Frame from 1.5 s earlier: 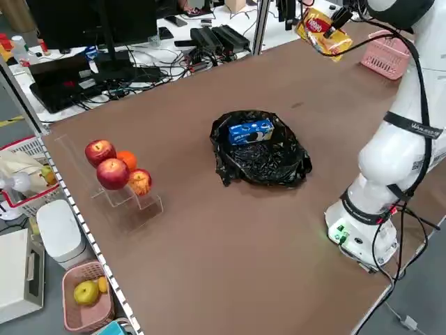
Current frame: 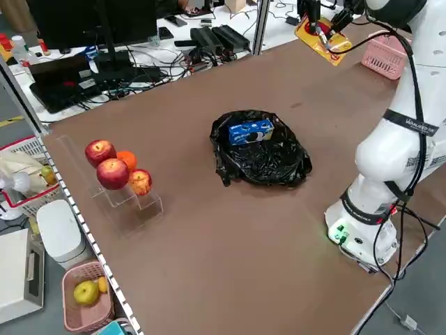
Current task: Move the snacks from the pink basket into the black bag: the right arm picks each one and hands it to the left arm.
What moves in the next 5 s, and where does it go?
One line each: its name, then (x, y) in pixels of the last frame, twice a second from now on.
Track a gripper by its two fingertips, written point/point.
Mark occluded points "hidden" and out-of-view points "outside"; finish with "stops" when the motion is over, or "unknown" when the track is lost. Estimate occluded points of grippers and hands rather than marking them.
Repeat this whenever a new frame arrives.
yellow wafer pack: (323, 39) (320, 40) (317, 41) (303, 47) (274, 60) (261, 85) (258, 107) (257, 113) (256, 119) (251, 129) (245, 140)
left gripper: (313, 32)/(303, 23) (308, 33)/(303, 25) (304, 33)/(303, 27) (289, 40)/(291, 34) (259, 55)/(261, 48) (246, 82)/(248, 75) (244, 106)/(247, 99) (244, 112)/(247, 105) (243, 117)/(247, 110) (243, 115)/(248, 108) (242, 110)/(249, 104)
right gripper: (327, 39)/(325, 34) (328, 38)/(323, 30) (329, 36)/(322, 26) (329, 32)/(321, 21) (328, 23)/(322, 14) (331, 17)/(326, 12) (339, 16)/(333, 11) (347, 14)/(341, 10) (356, 13)/(349, 9) stops

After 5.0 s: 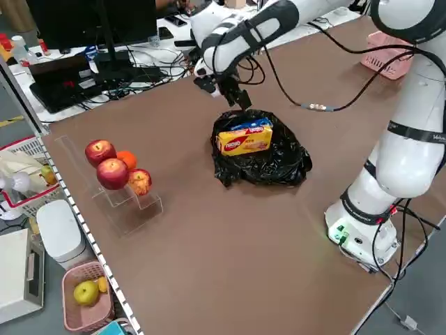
left gripper: (242, 110)/(249, 104) (235, 81)/(243, 74) (227, 51)/(236, 43) (226, 27)/(233, 19) (233, 15)/(240, 9) (239, 12)/(253, 6) (245, 10)/(264, 5) (246, 12)/(265, 6) (247, 15)/(267, 8) stops
right gripper: (358, 13)/(351, 8) (370, 22)/(363, 17) (381, 31)/(375, 26) (387, 37)/(386, 33) (385, 40)/(391, 36) (385, 42)/(392, 39) (386, 43)/(392, 41) (386, 45)/(393, 41) stops

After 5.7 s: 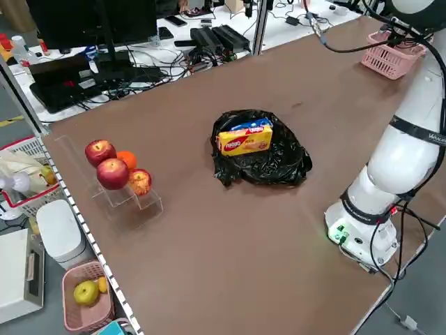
left gripper: (249, 17)/(269, 10) (249, 17)/(269, 10) (249, 17)/(269, 10) (249, 17)/(269, 10) (248, 17)/(268, 10) (246, 17)/(266, 10) (244, 18)/(264, 11) (243, 19)/(263, 11) (241, 20)/(261, 11) (242, 21)/(260, 15) (244, 24)/(259, 20)
right gripper: (390, 47)/(395, 43) (390, 47)/(395, 43) (391, 48)/(395, 44) (391, 48)/(395, 44) (391, 48)/(395, 44) (392, 48)/(395, 45) (388, 42)/(391, 39) (382, 32)/(386, 29) (376, 22)/(380, 19) (370, 18)/(374, 15) (364, 18)/(368, 16)

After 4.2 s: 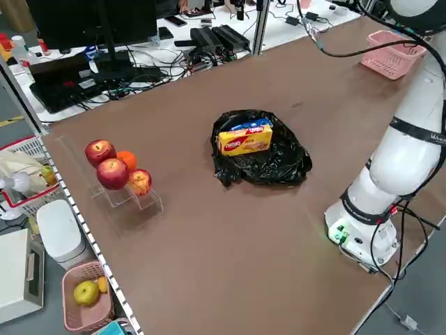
small teal snack pack: hidden hidden hidden hidden hidden (338, 29) (333, 29) (327, 29) stops
left gripper: (240, 20)/(260, 11) (243, 22)/(259, 17) (245, 24)/(259, 22) (247, 27)/(258, 28) (268, 26)/(278, 26) (289, 25)/(298, 23) (302, 29)/(314, 23) (313, 34)/(329, 22) (318, 34)/(330, 23) (321, 33)/(328, 24) (321, 32)/(327, 25)
right gripper: (374, 18)/(378, 15) (367, 18)/(372, 16) (361, 18)/(366, 16) (355, 18)/(360, 16) (349, 23)/(350, 20) (342, 28)/(340, 24) (337, 31)/(334, 26) (332, 32)/(329, 27) (331, 33)/(328, 27) (331, 33)/(328, 27) (333, 36)/(324, 25)

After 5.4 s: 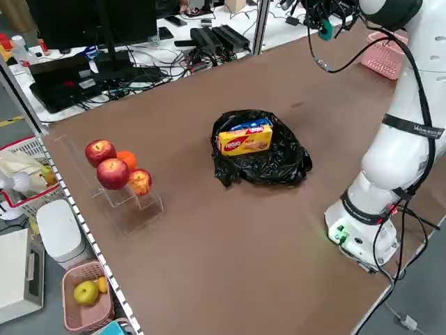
small teal snack pack: (325, 29) (314, 31) (286, 47) (276, 82) (266, 111) (255, 130) (245, 149) (238, 160) stops
left gripper: (322, 31)/(327, 26) (311, 33)/(316, 27) (282, 46)/(289, 42) (270, 82)/(277, 77) (260, 106)/(269, 100) (252, 114)/(266, 107) (244, 121)/(264, 113) (238, 111)/(261, 103) (234, 74)/(257, 66) (231, 37)/(253, 29) (229, 15)/(250, 7)
right gripper: (335, 38)/(321, 22) (337, 37)/(320, 22) (337, 38)/(318, 26) (343, 26)/(328, 23) (346, 20)/(333, 21) outside outside outside outside outside outside

